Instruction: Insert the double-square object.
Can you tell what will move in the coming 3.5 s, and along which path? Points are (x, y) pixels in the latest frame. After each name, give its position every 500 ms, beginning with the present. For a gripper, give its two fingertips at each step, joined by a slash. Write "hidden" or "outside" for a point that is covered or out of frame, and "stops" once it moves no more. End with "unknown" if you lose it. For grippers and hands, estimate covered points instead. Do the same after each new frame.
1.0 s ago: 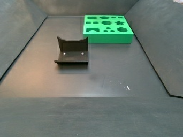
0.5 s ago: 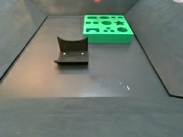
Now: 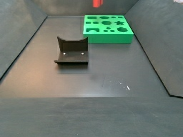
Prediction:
red double-square peg: (98, 2) (96, 4) (94, 5) (93, 6) (93, 8) (93, 11) (93, 13) (94, 14)
robot gripper: outside outside outside outside (92, 1)/(92, 0) (93, 6)/(93, 4) (93, 9)/(93, 7) (93, 11)/(94, 9)

